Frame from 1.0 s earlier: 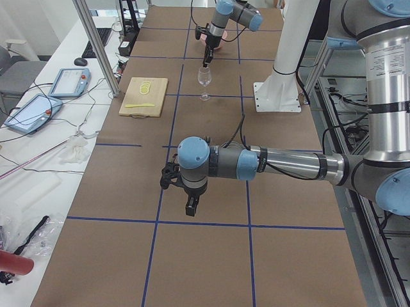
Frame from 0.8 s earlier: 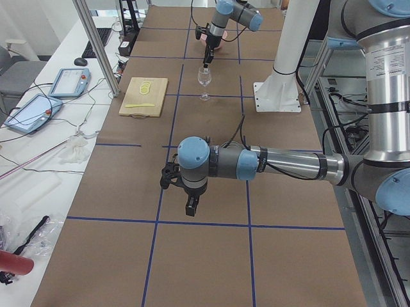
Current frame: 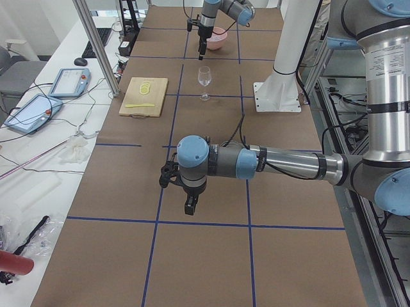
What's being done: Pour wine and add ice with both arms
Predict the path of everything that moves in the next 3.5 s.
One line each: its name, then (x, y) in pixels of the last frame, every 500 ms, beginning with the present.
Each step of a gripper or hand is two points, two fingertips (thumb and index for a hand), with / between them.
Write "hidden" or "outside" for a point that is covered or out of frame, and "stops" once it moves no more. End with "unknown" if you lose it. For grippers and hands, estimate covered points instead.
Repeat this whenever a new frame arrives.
bystander's hand: outside outside outside (311, 42)/(313, 44) (311, 43)/(313, 46) (314, 46)/(317, 49) (332, 55)/(334, 59) (351, 63)/(351, 68)
robot's right gripper: (201, 60)/(201, 53) (189, 38)/(187, 31) (191, 18)/(187, 12) (203, 8)/(201, 1) (209, 5)/outside stops

